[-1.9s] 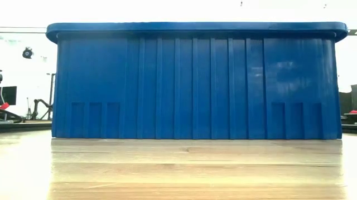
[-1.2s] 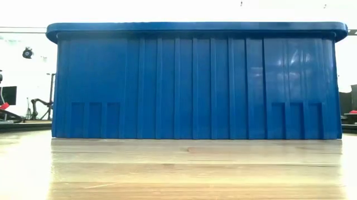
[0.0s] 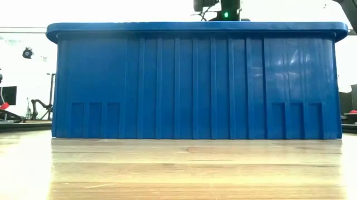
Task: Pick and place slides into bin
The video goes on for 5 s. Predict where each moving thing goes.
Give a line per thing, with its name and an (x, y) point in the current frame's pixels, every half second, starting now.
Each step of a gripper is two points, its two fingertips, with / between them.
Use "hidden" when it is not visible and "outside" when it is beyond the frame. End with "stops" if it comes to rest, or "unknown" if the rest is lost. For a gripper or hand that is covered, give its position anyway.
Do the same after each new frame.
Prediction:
right gripper: (224, 75)/(222, 78) (220, 98)/(216, 101) (215, 101)/(205, 104) (204, 92)/(195, 97) outside outside outside (251, 13)/(252, 15) (280, 10)/(281, 12) (283, 10)/(283, 12) (286, 10)/(284, 13)

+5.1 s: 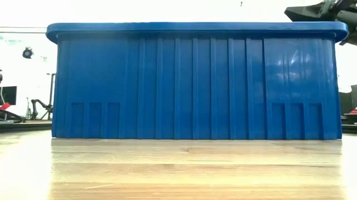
left gripper: outside outside (89, 8)/(91, 10) (86, 17)/(88, 19) (86, 20)/(87, 21) stops

